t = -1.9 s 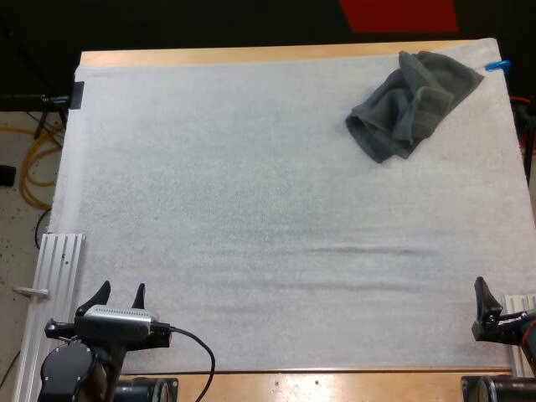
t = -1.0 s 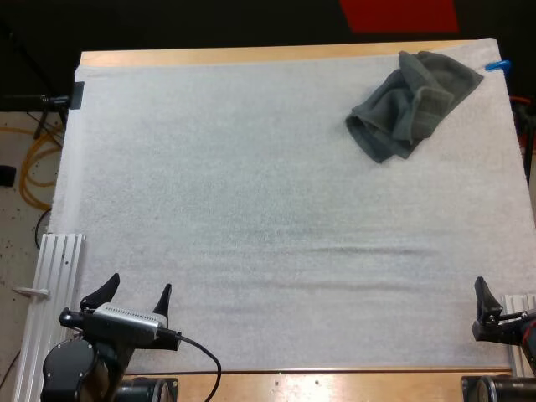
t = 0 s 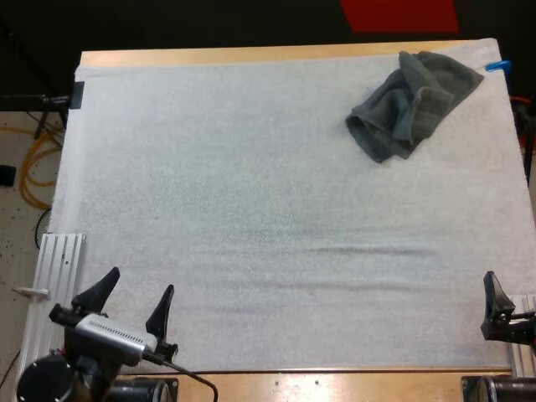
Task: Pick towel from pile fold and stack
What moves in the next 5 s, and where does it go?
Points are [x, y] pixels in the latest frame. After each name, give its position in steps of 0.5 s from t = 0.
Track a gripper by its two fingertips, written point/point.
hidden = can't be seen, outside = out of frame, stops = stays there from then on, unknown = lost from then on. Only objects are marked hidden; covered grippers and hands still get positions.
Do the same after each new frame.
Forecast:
dark gray towel: [418, 97] [418, 97] [418, 97] [419, 95] [424, 84] [446, 85] [414, 123] [342, 187] [366, 208] [384, 210] [390, 221]
robot's left gripper: [120, 278]/[167, 291] [182, 239]/[219, 266] [188, 226]/[224, 252] [188, 226]/[224, 252] [188, 226]/[224, 252] [188, 221]/[224, 248] [191, 227]/[226, 253] [193, 231]/[227, 256] stops
robot's right gripper: [489, 280]/outside [460, 246]/[521, 218] [456, 117]/[516, 103] [401, 108]/[449, 101] [428, 101]/[434, 100] [491, 23]/[494, 23] [441, 139]/[444, 138] [337, 173]/[343, 169] [381, 171]/[424, 160] [413, 189]/[460, 173] [442, 226]/[489, 197]

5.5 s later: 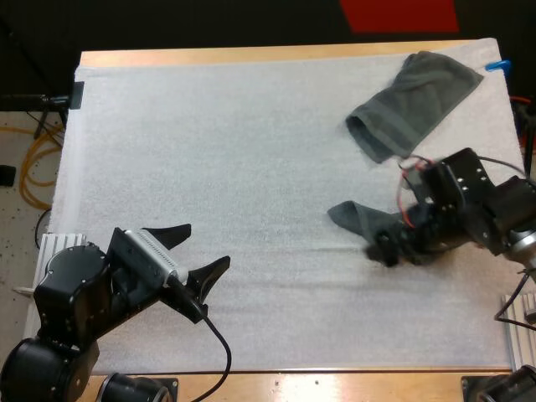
dark gray towel: [397, 232] [399, 233] [400, 234] [402, 234] [402, 202] [402, 170] [402, 138] [340, 205] [279, 271] stops
robot's right gripper: [374, 251]/[406, 220] [313, 195]/[340, 167] [386, 212]/[425, 181] [415, 238]/[446, 213] [427, 241]/[428, 240] [437, 138]/[439, 137] [404, 148]/[406, 147] [309, 229]/[309, 228] [274, 262]/[304, 223] [332, 256]/[363, 226] [343, 277]/[372, 271]

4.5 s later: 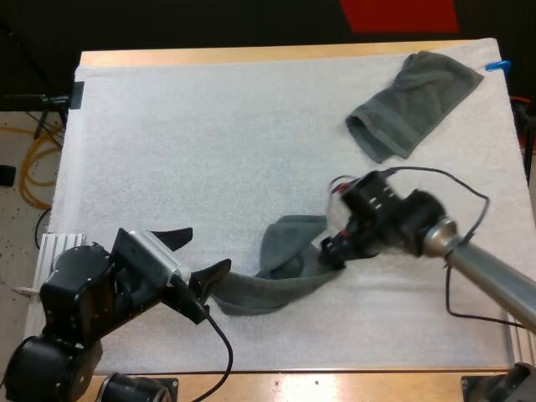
dark gray towel: [279, 271] [279, 271] [279, 271] [279, 271] [279, 271] [283, 273] [286, 274] [286, 274] [290, 265] [301, 210] [290, 257]
robot's left gripper: [194, 237]/[228, 261] [197, 243]/[230, 265] [197, 243]/[230, 266] [197, 243]/[230, 266] [197, 243]/[230, 266] [205, 236]/[237, 261] [220, 266]/[253, 281] [221, 284]/[254, 295] [243, 289]/[243, 289] [248, 196]/[248, 196] [231, 228]/[232, 228]
robot's right gripper: [332, 256]/[363, 226] [343, 277]/[372, 271] [326, 267]/[353, 271] [321, 261]/[346, 266] [334, 261]/[339, 261] [351, 258]/[351, 258] [355, 257]/[355, 257] [355, 257]/[355, 257] [356, 252]/[357, 252] [378, 155]/[378, 155] [378, 223]/[379, 223]

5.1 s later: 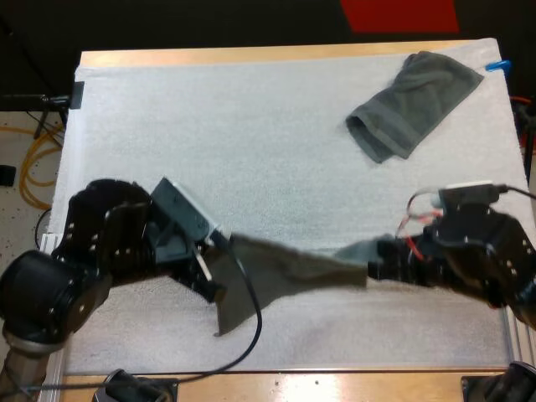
dark gray towel: [287, 272] [301, 276] [300, 248] [300, 245] stops
robot's left gripper: [228, 239]/[229, 239] [243, 217]/[244, 217] [251, 169]/[251, 169] [250, 165]/[252, 166] [233, 127]/[253, 136] [193, 150]/[217, 160] [164, 241]/[201, 249] [187, 286]/[218, 284] [205, 284]/[232, 280] [208, 287]/[234, 282] [208, 297]/[235, 288]
robot's right gripper: [381, 238]/[382, 238] [383, 218]/[384, 217] [365, 177]/[365, 177] [357, 169]/[365, 168] [338, 124]/[372, 116] [373, 145]/[412, 134] [407, 235]/[446, 225] [387, 302]/[418, 302] [361, 292]/[385, 298] [369, 295]/[373, 296] [371, 296]/[371, 296]

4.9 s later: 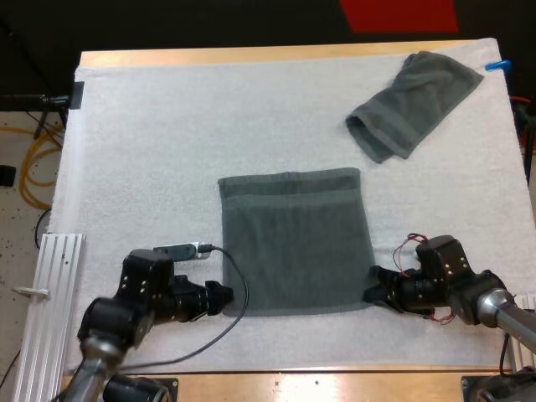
dark gray towel: [296, 244] [296, 244] [296, 244] [300, 259] [300, 263] [299, 239] [298, 237] stops
robot's left gripper: [208, 295]/[235, 287] [223, 299]/[249, 291] [242, 304]/[256, 298] [248, 316]/[248, 316] [250, 300]/[250, 300] [240, 241]/[240, 241] [244, 232]/[244, 232] [238, 223]/[238, 223] [241, 225]/[241, 225] [240, 218]/[255, 214] [248, 185]/[263, 188]
robot's right gripper: [371, 296]/[372, 296] [371, 296]/[371, 296] [370, 297]/[370, 297] [368, 314]/[369, 314] [367, 315]/[367, 315] [372, 259]/[372, 260] [370, 239]/[371, 239] [359, 227]/[360, 227] [364, 224]/[365, 224] [356, 218]/[370, 223] [342, 178]/[376, 172]

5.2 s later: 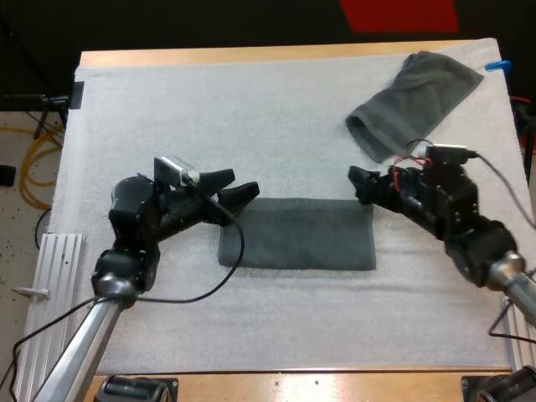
dark gray towel: [297, 234] [297, 234] [297, 234] [297, 234] [316, 233] [348, 229] [379, 226] [370, 227] [355, 229] stops
robot's left gripper: [242, 175]/[261, 182] [196, 169]/[233, 185] [177, 246]/[215, 259] [179, 240]/[217, 252] [179, 240]/[217, 252] [179, 240]/[217, 252] [179, 240]/[217, 252] [182, 238]/[219, 250] [182, 238]/[219, 250] [182, 238]/[219, 250] [186, 233]/[223, 246]
robot's right gripper: [354, 175]/[392, 163] [389, 199]/[434, 185] [409, 237]/[455, 227] [380, 215]/[415, 214] [350, 229]/[378, 228] [358, 233]/[364, 233] [440, 218]/[441, 217] [401, 203]/[402, 203] [342, 223]/[343, 223] [322, 225]/[346, 223] [315, 209]/[346, 200]

